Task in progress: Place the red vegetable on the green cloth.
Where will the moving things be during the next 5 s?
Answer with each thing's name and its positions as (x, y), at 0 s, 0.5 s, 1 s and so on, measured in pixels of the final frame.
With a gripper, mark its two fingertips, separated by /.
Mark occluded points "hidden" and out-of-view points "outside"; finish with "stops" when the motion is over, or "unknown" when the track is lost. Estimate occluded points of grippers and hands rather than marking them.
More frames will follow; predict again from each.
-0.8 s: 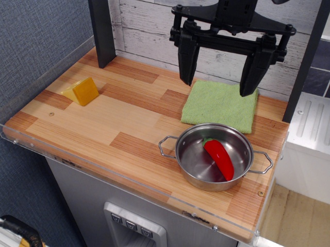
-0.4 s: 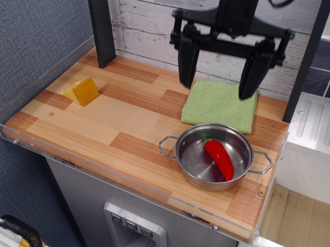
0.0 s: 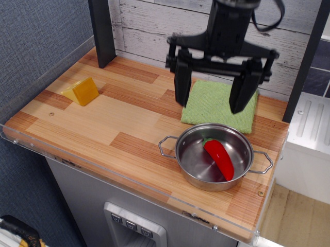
red chili pepper: (219, 158) (219, 158) (219, 158) (217, 158) (210, 160) (213, 152) (212, 132) (202, 93) (214, 90) (221, 97) (220, 104)
black robot gripper: (182, 106)/(235, 113) (186, 128)/(235, 132) (190, 150)/(235, 152) (193, 163)/(233, 165) (196, 169)/(225, 170) (200, 161)/(227, 162) (199, 141)/(225, 142) (190, 103)/(216, 105) (203, 99)/(227, 101) (209, 105)/(232, 108) (204, 106)/(235, 109)

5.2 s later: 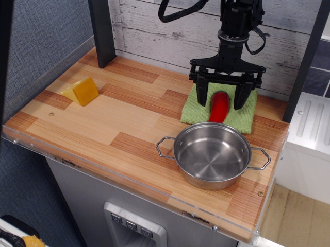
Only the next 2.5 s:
black robot gripper: (202, 105)/(237, 109) (193, 98)/(231, 103) (179, 79)/(219, 84) (154, 83)/(198, 88) (127, 94)/(173, 98) (112, 85)/(166, 89)

